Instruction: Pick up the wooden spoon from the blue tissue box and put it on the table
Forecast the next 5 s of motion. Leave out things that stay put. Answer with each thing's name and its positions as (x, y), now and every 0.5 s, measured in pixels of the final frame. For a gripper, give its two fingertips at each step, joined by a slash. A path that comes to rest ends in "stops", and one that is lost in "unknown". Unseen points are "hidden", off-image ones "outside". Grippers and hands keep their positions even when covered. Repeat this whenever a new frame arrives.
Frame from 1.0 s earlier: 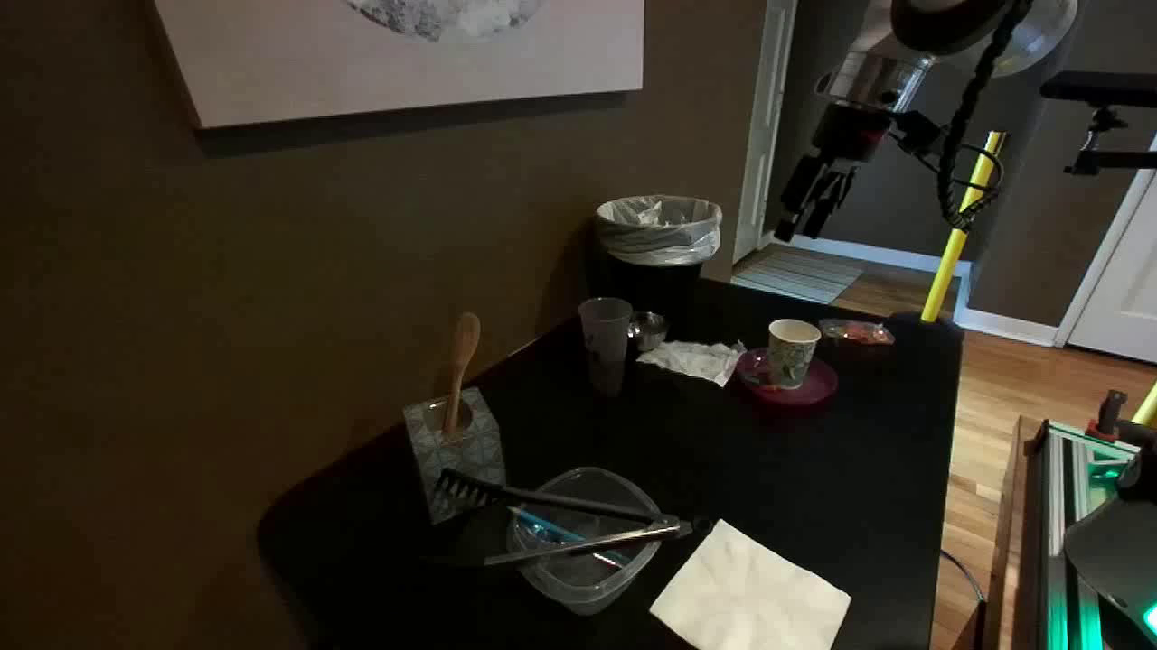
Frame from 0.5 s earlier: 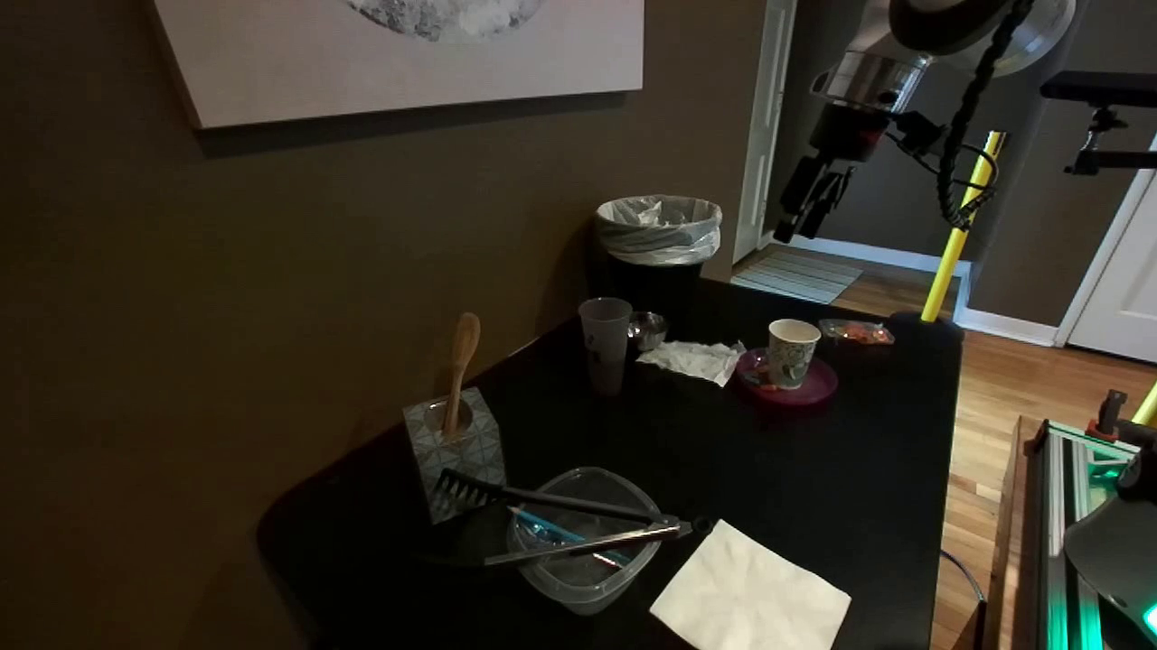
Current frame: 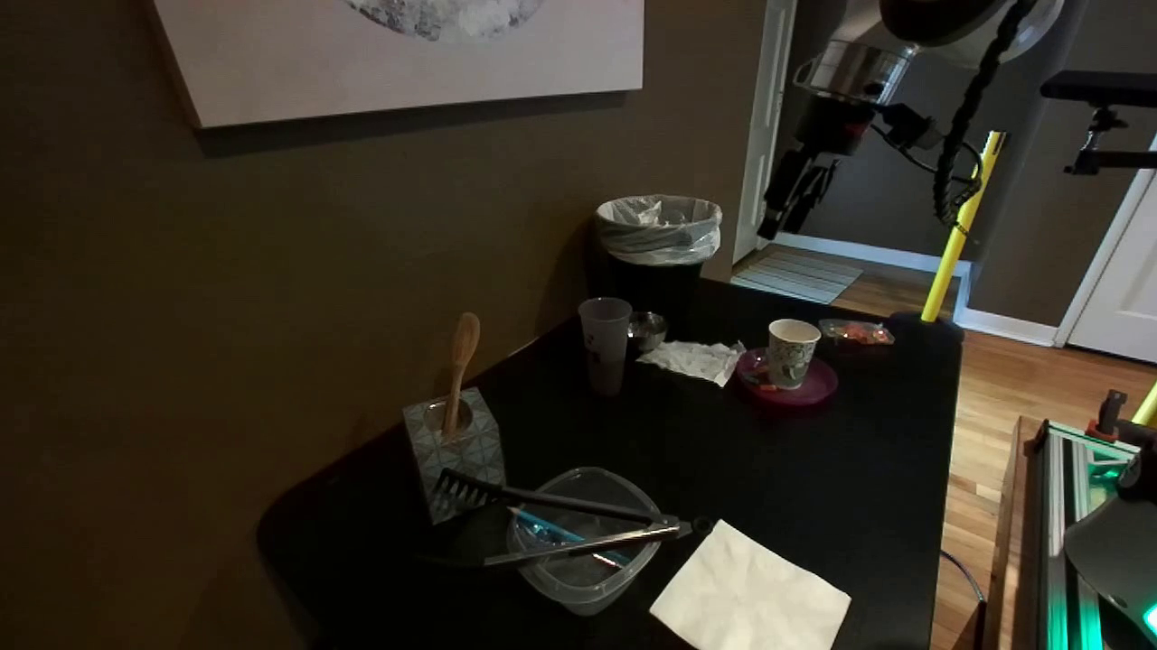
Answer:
gripper: (788, 232)/(765, 239) (679, 214)/(645, 222) (624, 223)/(581, 231) (572, 284)/(510, 286) (528, 351)/(461, 352) (512, 364)/(446, 362) (477, 388)/(415, 381) (481, 388)/(429, 380) (461, 387)/(432, 383) (475, 384)/(443, 381) (464, 378)/(442, 376)

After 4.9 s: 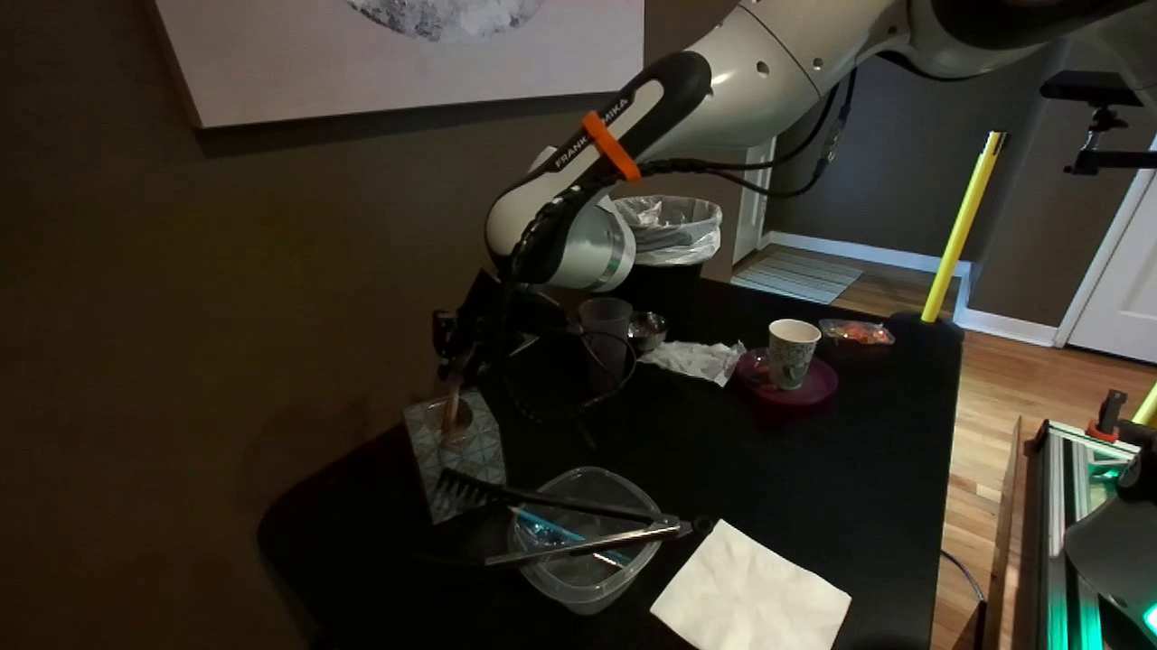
wooden spoon: (456, 394) (453, 395) (448, 395) (447, 370) (445, 345) (508, 290) (586, 267) (630, 324) (677, 380) (728, 435) (736, 478)
gripper: (465, 378)/(443, 375) (468, 384)/(442, 382) (452, 382)/(447, 381) (442, 362)/(437, 362) (448, 323)/(443, 323) (477, 263)/(472, 263) (585, 245)/(581, 246) (596, 295)/(594, 299) (670, 360)/(670, 365) (713, 422)/(713, 427) (707, 462)/(707, 467)

